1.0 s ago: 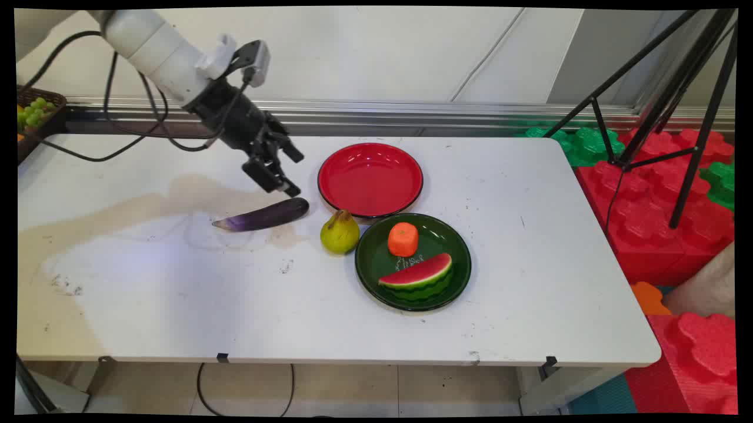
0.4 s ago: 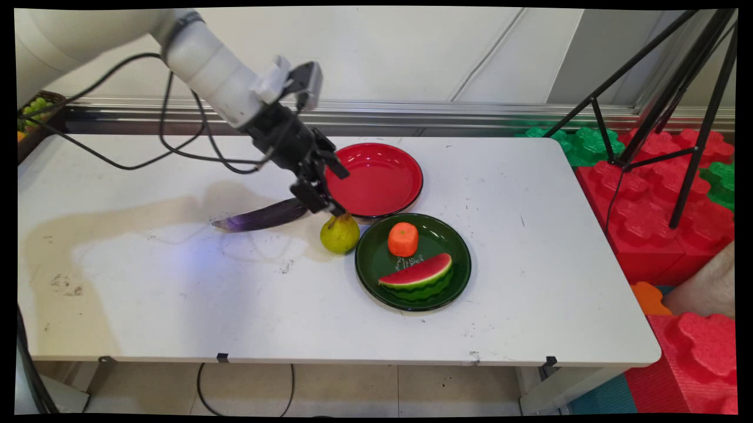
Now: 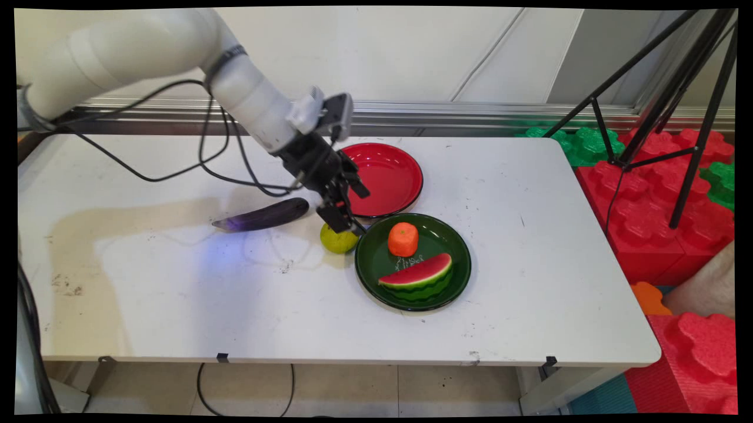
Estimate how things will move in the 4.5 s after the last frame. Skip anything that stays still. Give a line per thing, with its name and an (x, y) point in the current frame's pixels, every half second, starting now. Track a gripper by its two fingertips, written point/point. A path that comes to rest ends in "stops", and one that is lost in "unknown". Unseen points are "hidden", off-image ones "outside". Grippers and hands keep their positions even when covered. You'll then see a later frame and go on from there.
orange carrot piece: (402, 240) (402, 240) (402, 240) (404, 240) (406, 241) (405, 234) (395, 221) (368, 211) (318, 220) (282, 234)
black robot gripper: (360, 233)/(366, 195) (377, 246)/(385, 209) (392, 253)/(399, 219) (401, 255)/(404, 224) (406, 254)/(407, 228) (405, 247)/(405, 223) (395, 234)/(394, 208) (367, 225)/(368, 198) (316, 234)/(319, 207) (281, 248)/(283, 220)

